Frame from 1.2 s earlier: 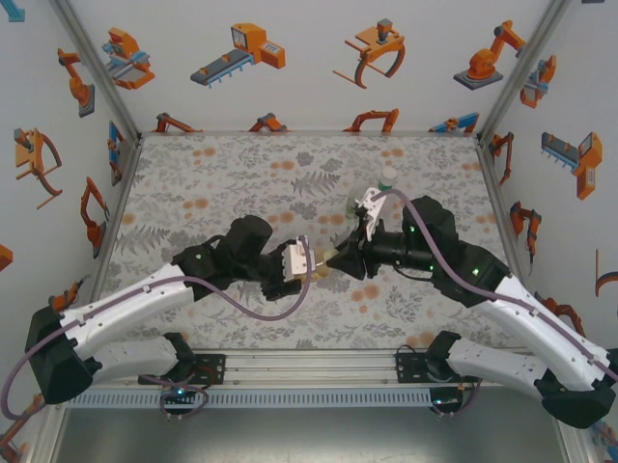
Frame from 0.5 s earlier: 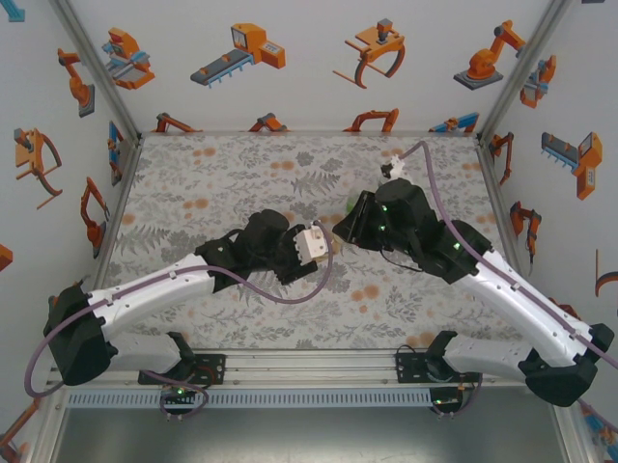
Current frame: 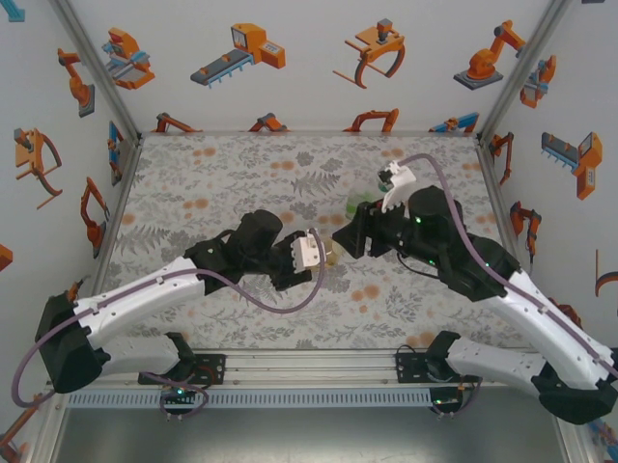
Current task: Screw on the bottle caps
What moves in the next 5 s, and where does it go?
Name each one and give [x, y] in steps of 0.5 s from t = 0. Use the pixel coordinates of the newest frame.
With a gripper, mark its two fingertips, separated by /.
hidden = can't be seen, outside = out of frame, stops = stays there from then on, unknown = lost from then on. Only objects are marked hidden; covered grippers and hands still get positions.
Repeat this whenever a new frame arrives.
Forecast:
yellow juice bottle: [318, 258] [318, 284] [319, 289] [319, 289] [319, 282] [320, 258] [322, 248] [323, 242] [326, 245] [331, 246] [333, 226]
pale yellow bottle cap: [332, 247] [339, 273] [341, 279] [341, 279] [340, 272] [337, 245] [340, 234] [336, 227] hidden hidden hidden
robot's left gripper: [316, 255]/[319, 276] [318, 286]/[314, 307] [318, 296]/[313, 315] [318, 297]/[312, 316] [315, 284]/[312, 304] [311, 258]/[315, 278] [316, 247]/[322, 266] [323, 239]/[330, 258] [324, 236]/[335, 260] [321, 225]/[335, 254] [287, 206]/[310, 230]
robot's right gripper: [338, 216]/[355, 209] [334, 267]/[340, 241] [336, 285]/[335, 259] [334, 283]/[333, 269] [331, 267]/[334, 254] [340, 223]/[349, 223] [350, 206]/[358, 209] [338, 204]/[352, 207] [344, 203]/[355, 204] [339, 204]/[351, 204] [332, 180]/[344, 178]

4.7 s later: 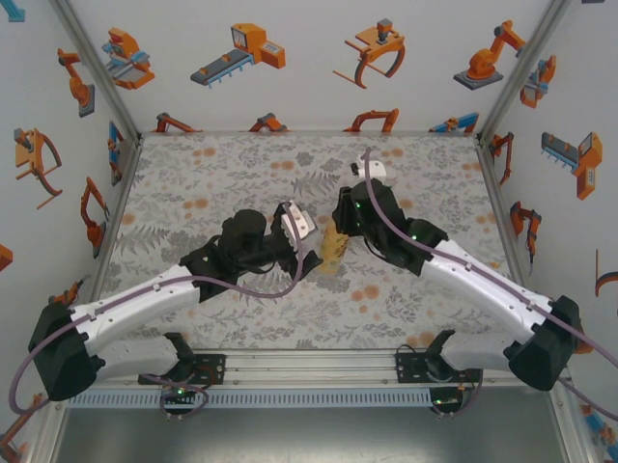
yellow juice bottle: [333, 247] [333, 216] [330, 203] stops
robot's left gripper: [313, 221]/[328, 250] [280, 205]/[304, 225] [275, 207]/[302, 226] [274, 206]/[301, 226] [274, 206]/[301, 226] [269, 204]/[298, 224] [262, 203]/[293, 223] [225, 207]/[261, 217] [185, 223]/[221, 225] [174, 226]/[208, 225] [180, 224]/[212, 223]
robot's right gripper: [337, 198]/[349, 197] [329, 172]/[341, 170] [322, 157]/[334, 155] [320, 155]/[332, 153] [319, 155]/[330, 153] [319, 159]/[333, 156] [322, 153]/[338, 149] [369, 134]/[393, 130] [431, 191]/[470, 196] [433, 226]/[468, 234] [429, 221]/[461, 229]

